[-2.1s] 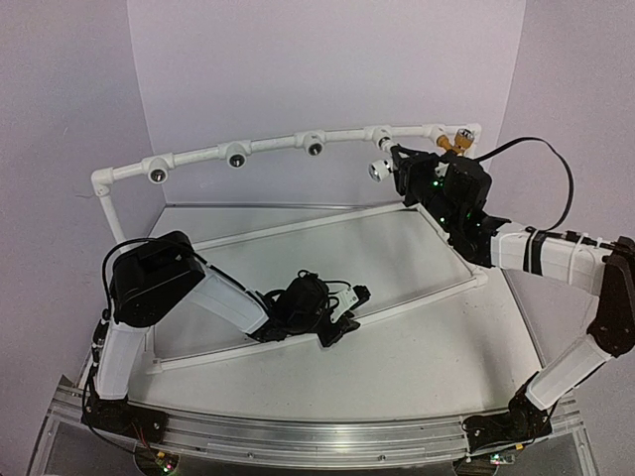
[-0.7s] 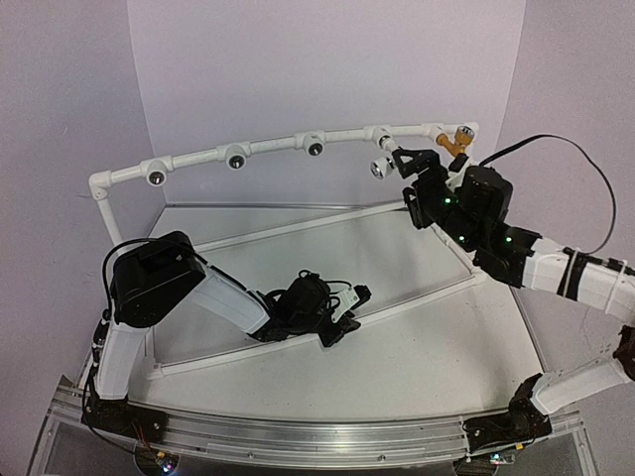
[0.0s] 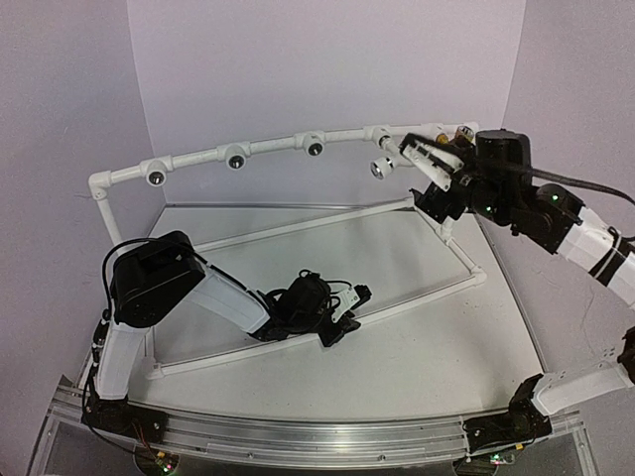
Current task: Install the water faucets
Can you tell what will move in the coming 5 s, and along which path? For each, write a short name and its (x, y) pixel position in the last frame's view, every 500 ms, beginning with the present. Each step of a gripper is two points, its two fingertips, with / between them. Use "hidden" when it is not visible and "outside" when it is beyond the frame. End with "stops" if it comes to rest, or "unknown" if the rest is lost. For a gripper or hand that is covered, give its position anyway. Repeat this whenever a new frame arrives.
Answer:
white faucet with chrome knob: (392, 160) (392, 160) (391, 160) (390, 160) (388, 157) (388, 154) (388, 151) (390, 150) (391, 149) (394, 148) (398, 147)
right gripper: (422, 152)/(410, 189) (404, 137)/(402, 182) (382, 145)/(390, 179) (375, 153)/(382, 174) (372, 152)/(379, 169) (376, 146)/(379, 163) (380, 141)/(379, 157) (383, 138)/(379, 153) (386, 135)/(376, 151) (392, 134)/(371, 150) (400, 133)/(376, 146)

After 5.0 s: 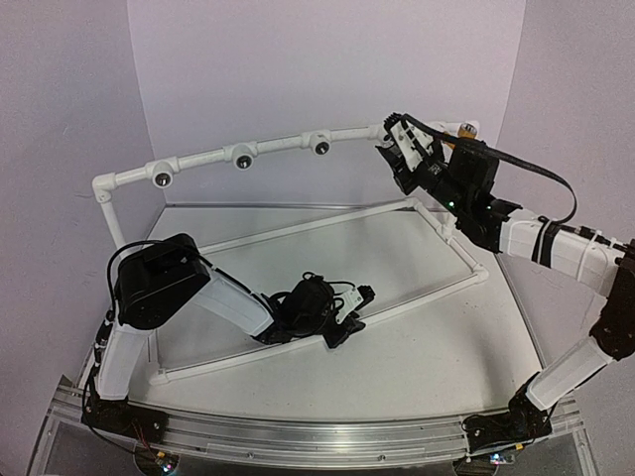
right gripper: (400, 133)/(376, 146) (406, 136)/(381, 139) (408, 135)/(385, 132) (414, 138)/(394, 132) (418, 142)/(396, 142) (418, 143)/(396, 149) (411, 142)/(392, 148) (404, 140)/(385, 145) (402, 142)/(384, 144) (400, 143)/(382, 144) (410, 143)/(372, 151)

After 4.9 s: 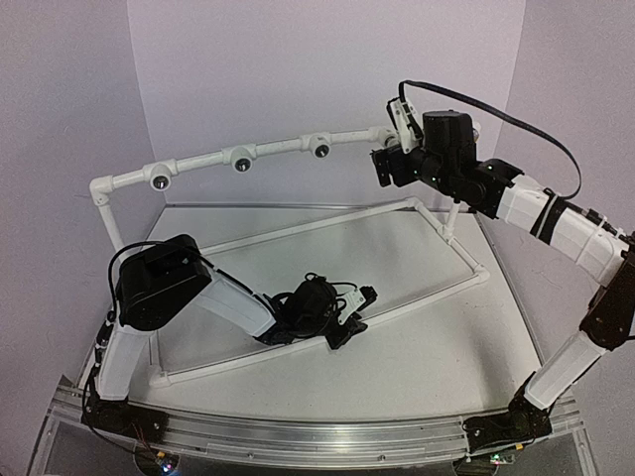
right gripper: (411, 144)/(371, 152) (407, 141)/(379, 147) (403, 139)/(384, 144) (402, 138)/(382, 145) (402, 139)/(383, 147) (399, 142)/(381, 154) (390, 139)/(384, 159) (387, 136)/(386, 158) (386, 134)/(384, 155) (392, 133)/(383, 157) (397, 133)/(382, 158)

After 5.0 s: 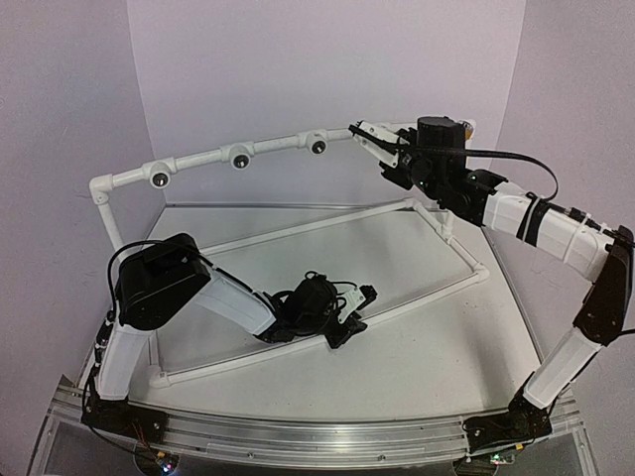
right gripper: (397, 133)/(382, 159) (395, 133)/(380, 153) (394, 134)/(377, 148) (392, 134)/(375, 142) (394, 135)/(378, 138) (398, 136)/(382, 134) (398, 139)/(384, 131) (398, 142)/(385, 130) (396, 146)/(384, 130) (395, 150)/(384, 130) (395, 156)/(387, 131)

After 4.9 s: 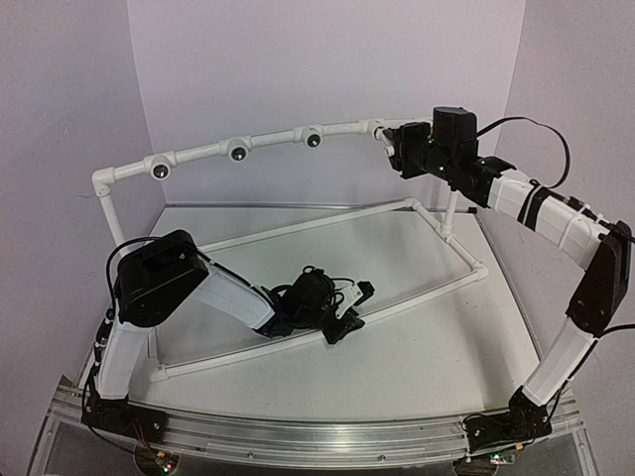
white faucet with chrome knob: (397, 143) (401, 149) (404, 157) (394, 174) (384, 192) (373, 210) (364, 220) (355, 221) (354, 219) (350, 208) (348, 201)
left gripper: (330, 345)/(327, 331) (331, 345)/(328, 331) (332, 343)/(329, 330) (333, 317)/(331, 305) (335, 291)/(333, 280) (337, 265)/(335, 256) (337, 247)/(335, 240) (332, 244)/(330, 236) (330, 246)/(330, 238) (327, 239)/(327, 231) (326, 235)/(327, 227)
right gripper: (393, 156)/(385, 130) (400, 156)/(392, 135) (406, 157)/(397, 141) (388, 170)/(381, 161) (371, 184)/(365, 181) (354, 197)/(349, 201) (340, 205)/(337, 213) (332, 205)/(329, 214) (336, 214)/(334, 207) (343, 223)/(344, 208) (341, 224)/(344, 210)

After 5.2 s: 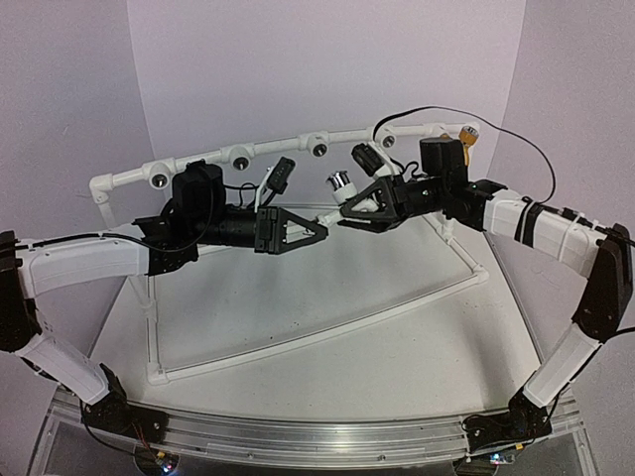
white faucet with chrome knob: (348, 201) (348, 201) (355, 199) (402, 196) (404, 195) (403, 193) (403, 180) (398, 164) (394, 161) (390, 158) (392, 155)
left gripper: (326, 237)/(327, 229) (326, 239)/(327, 231) (327, 245)/(327, 237) (330, 271)/(331, 263) (323, 300)/(323, 289) (316, 329)/(314, 314) (310, 348)/(308, 332) (307, 350)/(305, 335) stops
right gripper: (337, 223)/(340, 209) (340, 218)/(338, 209) (346, 205)/(344, 209) (398, 202)/(391, 206) (403, 193)/(398, 201) (404, 185)/(403, 195) (405, 167)/(406, 180) (401, 152)/(403, 165) (396, 150)/(399, 163) (392, 147)/(395, 160) (394, 145)/(397, 158)

